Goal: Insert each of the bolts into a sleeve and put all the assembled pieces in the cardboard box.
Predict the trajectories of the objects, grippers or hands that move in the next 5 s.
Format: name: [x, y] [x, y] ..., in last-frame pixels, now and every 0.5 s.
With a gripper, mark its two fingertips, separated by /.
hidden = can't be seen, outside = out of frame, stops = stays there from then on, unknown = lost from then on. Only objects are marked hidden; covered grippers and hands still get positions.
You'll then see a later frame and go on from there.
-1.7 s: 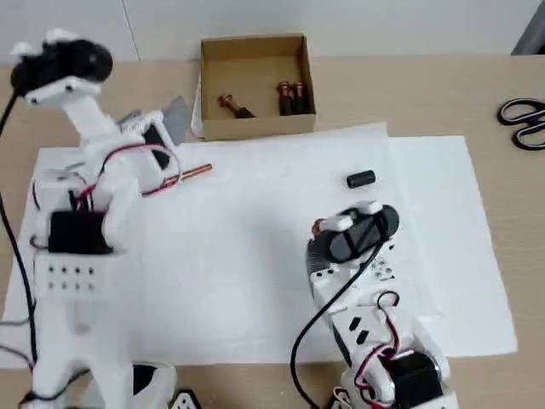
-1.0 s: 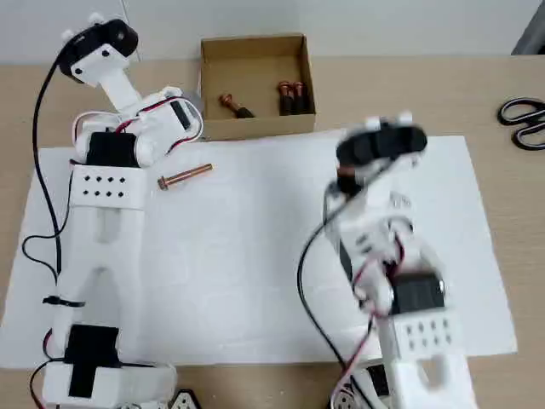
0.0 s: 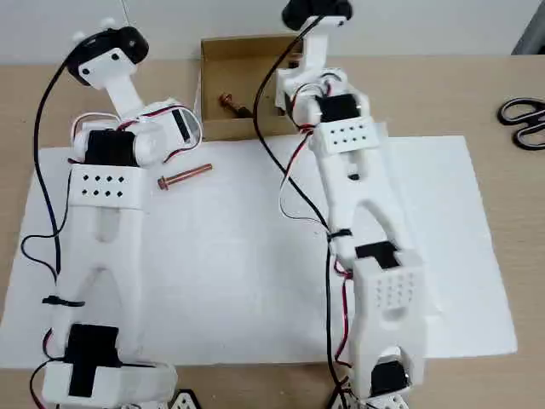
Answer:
copper bolt with black sleeve: [296, 70] hidden hidden [251, 98] stops
left gripper: [166, 117]/[184, 118] [163, 127]/[178, 130] [160, 129]/[175, 133] [159, 129]/[174, 133] [155, 124]/[174, 127] [149, 122]/[173, 123] [140, 135]/[169, 134] [140, 139]/[167, 141] [140, 144]/[161, 152] [139, 146]/[159, 155] [139, 149]/[157, 158]
right gripper: [289, 76]/[304, 72] [267, 88]/[281, 84] [252, 99]/[266, 94] [258, 93]/[279, 88] [282, 93]/[309, 89] [306, 101]/[336, 97] [321, 141]/[348, 132] [351, 202]/[360, 173] [342, 189]/[355, 171] [344, 161]/[366, 180] [351, 166]/[367, 188]

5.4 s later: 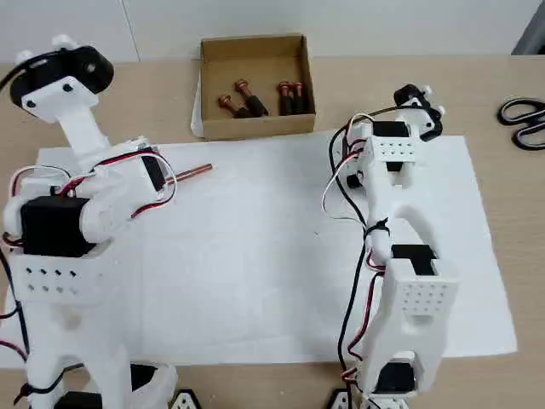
black sleeve: [361, 179] [361, 179] [361, 179] [361, 179] [361, 179] [360, 177] [357, 170] [354, 165] [357, 180] hidden hidden
left gripper: [139, 149]/[157, 158] [139, 149]/[157, 158] [139, 149]/[157, 158] [139, 149]/[157, 158] [139, 149]/[157, 158] [139, 149]/[157, 158] [139, 149]/[157, 158] [139, 149]/[157, 158] [133, 145]/[151, 152] [110, 132]/[131, 128] [123, 144]/[141, 148]
right gripper: [355, 168]/[367, 189] [355, 168]/[367, 189] [354, 168]/[366, 189] [353, 169]/[364, 188] [355, 170]/[364, 188] [356, 169]/[364, 185] [354, 162]/[362, 177] [350, 158]/[360, 171] [353, 176]/[365, 189] [364, 197]/[378, 208] [374, 216]/[388, 226]

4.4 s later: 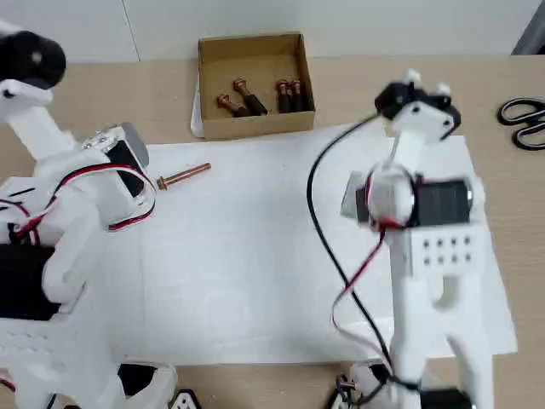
black sleeve: hidden hidden hidden [401, 251] [412, 253] [419, 255] stops
left gripper: [107, 130]/[129, 124] [121, 141]/[139, 144] [134, 153]/[149, 164] [147, 165]/[159, 184] [164, 163]/[173, 181] [165, 164]/[172, 183] [163, 168]/[169, 188] [166, 170]/[172, 190] [168, 173]/[171, 192] [171, 179]/[171, 190] [171, 180]/[171, 189]
right gripper: [362, 193]/[376, 204] [372, 212]/[386, 222] [382, 230]/[397, 240] [393, 249]/[408, 258] [403, 251]/[419, 261] [410, 253]/[425, 263] stops

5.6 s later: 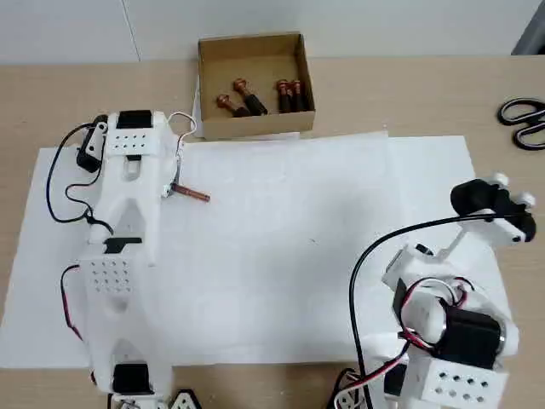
black sleeve: [419, 255] [419, 255] [409, 250] [394, 247] [393, 251] [383, 237] [309, 223] [272, 242] [249, 268] [244, 276] [244, 275]
copper bolt: [183, 190] [173, 147] [168, 93] [102, 56] [72, 133] [97, 205] [137, 219] [169, 229] [200, 240] [207, 243] [223, 241]
left gripper: [170, 181]/[169, 191] [161, 137]/[159, 145] [154, 76]/[158, 82] [70, 29]/[90, 25] [41, 111]/[67, 104] [70, 192]/[96, 187] [112, 211]/[135, 205] [143, 218]/[166, 212] [171, 224]/[195, 220] [176, 227]/[201, 222] [195, 224]/[220, 219]
right gripper: [410, 253]/[425, 263] [410, 253]/[425, 263] [399, 248]/[417, 257] [382, 249]/[402, 254] [380, 254]/[402, 257] [371, 241]/[394, 242] [299, 232]/[320, 229] [264, 252]/[283, 243] [242, 279]/[259, 263] [238, 287]/[255, 268] [238, 284]/[255, 265]

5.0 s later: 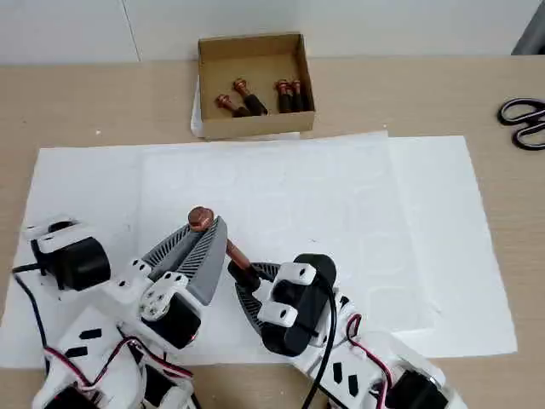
black sleeve: [244, 275] [250, 268] [254, 265] [258, 263] [258, 262] [258, 260] [252, 258] [252, 260] [253, 262] stops
copper bolt: [223, 241] [225, 238] [237, 244] [250, 251] [249, 251] [248, 252] [248, 253] [248, 255] [248, 257] [249, 259] hidden
left gripper: [195, 224]/[220, 219] [196, 223]/[221, 217] [212, 228]/[236, 225] [229, 233]/[250, 232] [228, 235]/[250, 234] [228, 236]/[256, 236] [227, 238]/[277, 244] [229, 238]/[276, 256] [231, 238]/[275, 267] [231, 236]/[274, 272] [219, 223]/[270, 249]
right gripper: [238, 284]/[255, 265] [244, 276]/[259, 256] [247, 277]/[260, 252] [250, 277]/[261, 248] [251, 276]/[262, 247] [251, 274]/[262, 247] [248, 273]/[263, 250] [247, 273]/[262, 250] stops

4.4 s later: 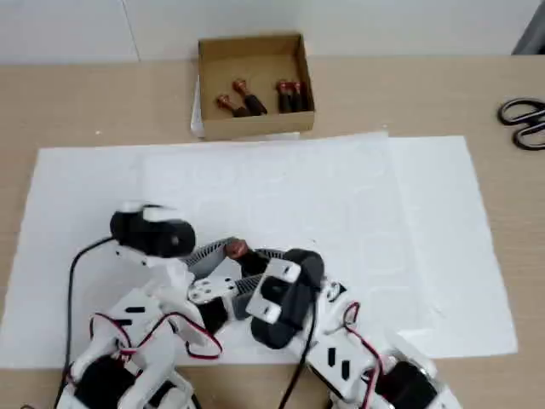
black sleeve: [253, 263] [252, 264] [251, 265] [250, 266] [285, 241] [328, 220] [342, 213] [337, 195] [327, 163] [317, 144] [307, 124]
copper bolt: [249, 259] hidden hidden [247, 262] [281, 236] [327, 214] [342, 207] [336, 189] [327, 158] [317, 139] [307, 120]
left gripper: [233, 239]/[274, 276] [221, 225]/[271, 254] [209, 212]/[267, 231] [189, 191]/[241, 193] [162, 156]/[170, 156] [155, 96]/[162, 95] [172, 61]/[180, 61] [177, 93]/[183, 93] [178, 97]/[184, 97] [184, 111]/[189, 112] [189, 125]/[194, 126]
right gripper: [244, 273]/[260, 251] [243, 274]/[259, 252] [242, 274]/[258, 253] [241, 275]/[257, 254] [275, 250]/[293, 234] [318, 230]/[338, 224] [332, 219]/[353, 217] [326, 202]/[347, 199] [317, 170]/[337, 167] [308, 150]/[327, 147] [299, 130]/[317, 127]

